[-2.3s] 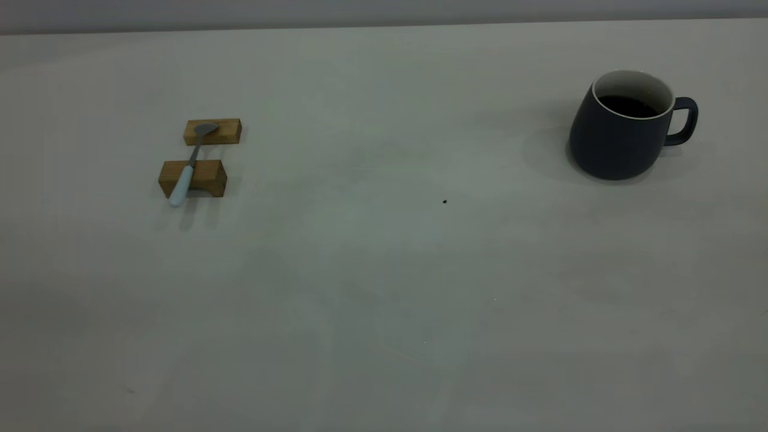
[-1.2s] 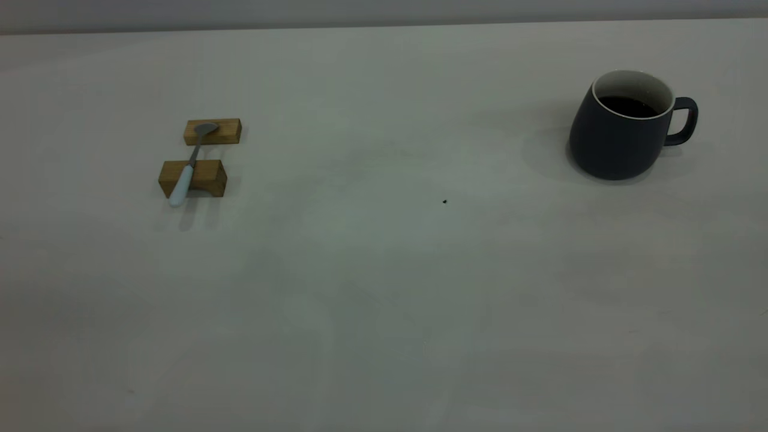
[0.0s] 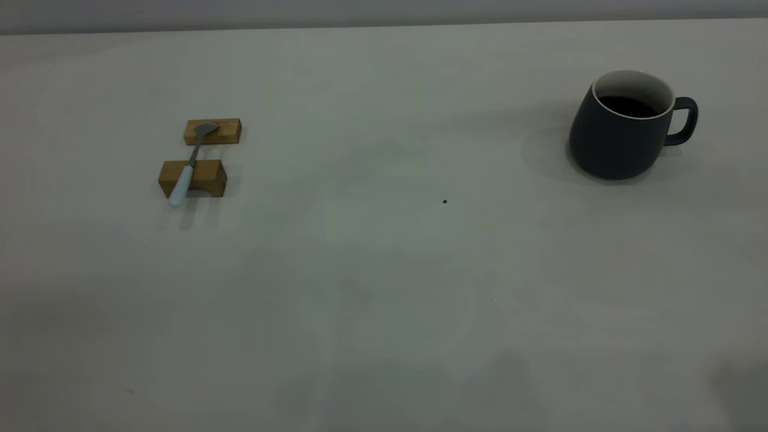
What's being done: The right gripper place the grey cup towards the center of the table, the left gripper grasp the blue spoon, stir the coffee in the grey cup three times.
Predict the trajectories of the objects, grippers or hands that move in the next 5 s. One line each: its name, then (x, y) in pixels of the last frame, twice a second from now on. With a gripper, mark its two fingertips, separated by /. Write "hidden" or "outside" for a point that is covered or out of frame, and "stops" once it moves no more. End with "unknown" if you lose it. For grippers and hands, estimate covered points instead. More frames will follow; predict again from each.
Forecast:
dark grey cup of coffee: (629, 125) (629, 125) (629, 125) (629, 125) (629, 125) (627, 125) (607, 124) (541, 127) (475, 130) (436, 133) (415, 137)
robot's right gripper: outside outside (682, 95)/(685, 50) (699, 92)/(694, 48) (700, 117)/(697, 77) (679, 139)/(678, 103) (658, 144)/(657, 134) (610, 144)/(608, 134) (526, 132)/(524, 121) (460, 148)/(459, 138) (448, 152)/(447, 142)

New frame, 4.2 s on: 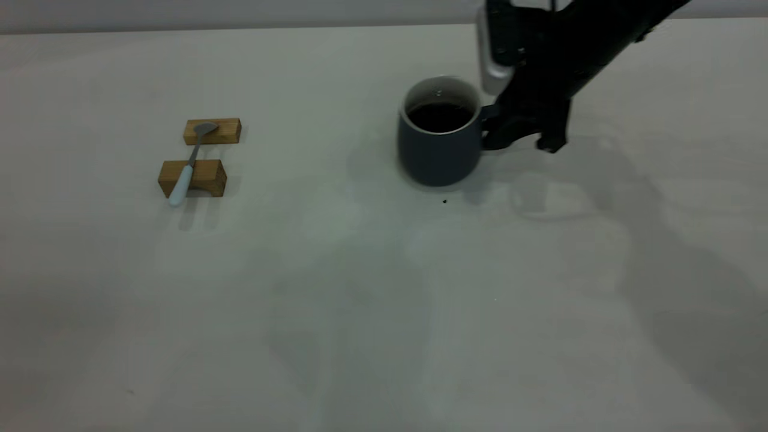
dark grey cup of coffee: (449, 131) (428, 135) (407, 138) (401, 139) stops
robot's right gripper: (495, 139)/(494, 129) (450, 151)/(449, 140) (447, 154)/(446, 144) (445, 167)/(444, 150) (464, 166)/(467, 141) (512, 134)/(528, 123) outside outside outside outside outside

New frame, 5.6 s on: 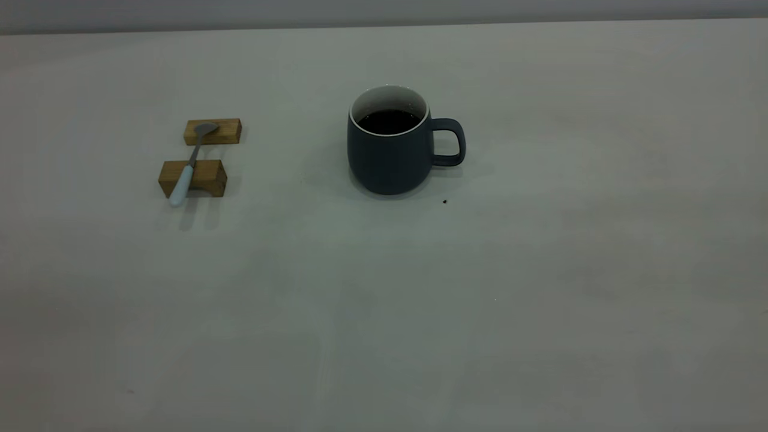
blue-handled spoon: (192, 164) (192, 164) (192, 164) (192, 164) (192, 164) (192, 164) (192, 164) (192, 164) (188, 160) (183, 118) (187, 59)
robot's left gripper: outside outside outside outside (102, 161)/(159, 157) (128, 182)/(183, 179) (145, 197)/(198, 193) (160, 210)/(210, 205) (176, 208)/(200, 206) (168, 166)/(180, 165) (282, 82)/(293, 74)

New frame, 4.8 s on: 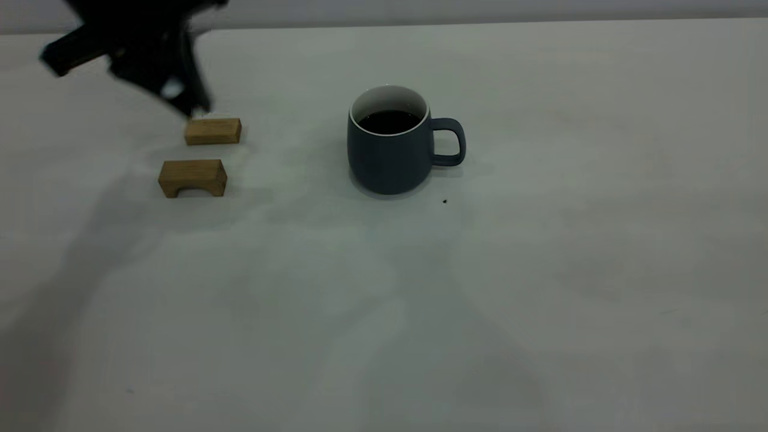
blue-handled spoon: (187, 59) hidden (330, 2) (321, 16) (376, 47) (400, 73) (390, 76) (418, 86) (409, 96) (408, 95) (417, 100)
robot's left gripper: (195, 110)/(207, 105) (357, 22)/(366, 8) outside outside outside (443, 48)/(440, 41) (416, 47)/(413, 40) (480, 61)/(477, 54) (451, 86)/(451, 80) (445, 52)/(443, 46) (472, 71)/(470, 64)

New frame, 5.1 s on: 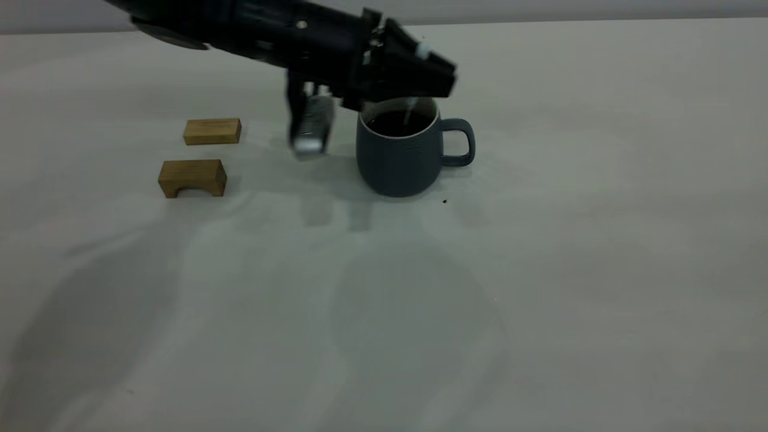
dark grey cup of coffee: (409, 143) (398, 160) stops
blue-handled spoon: (410, 106) (381, 106) (398, 104) (404, 112) (410, 120) (414, 126) stops
robot's left gripper: (452, 85)/(452, 79) (423, 79)/(422, 74) (438, 81)/(436, 76) (441, 80)/(439, 74) (440, 82)/(436, 67) (368, 21)/outside outside outside outside outside outside

